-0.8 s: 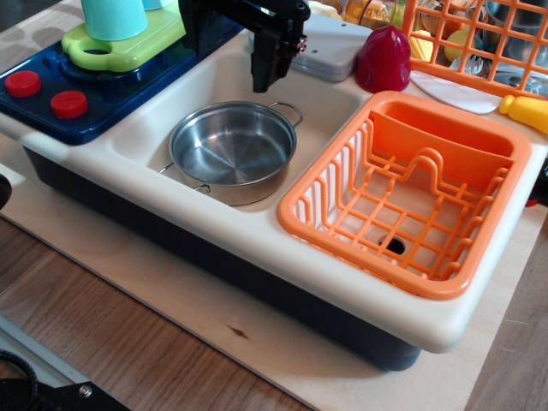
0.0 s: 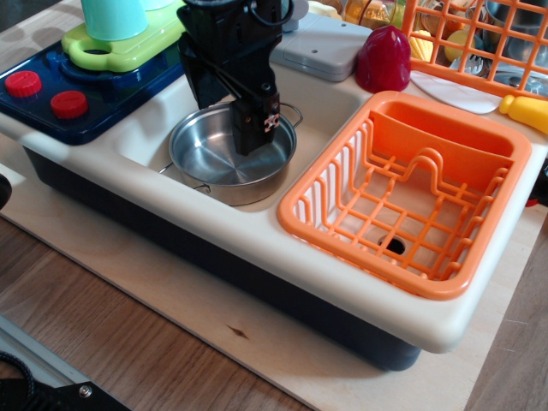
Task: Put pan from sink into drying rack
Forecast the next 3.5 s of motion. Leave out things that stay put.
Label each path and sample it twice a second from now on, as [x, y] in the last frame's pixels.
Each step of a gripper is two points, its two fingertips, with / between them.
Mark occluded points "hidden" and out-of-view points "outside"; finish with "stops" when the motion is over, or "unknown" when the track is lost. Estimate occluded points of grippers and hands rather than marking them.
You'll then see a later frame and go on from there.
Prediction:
small steel pan with two handles: [233, 152] [233, 152] [233, 152] [233, 152] [233, 142] [221, 99] [248, 83] [278, 81]
black robot gripper: [243, 154]/[205, 108] [244, 174]/[210, 128] [245, 194]/[215, 149] [245, 209]/[226, 176] [243, 195]/[237, 177] [234, 145]/[230, 130] [286, 134]/[279, 121] [342, 138]/[330, 125]

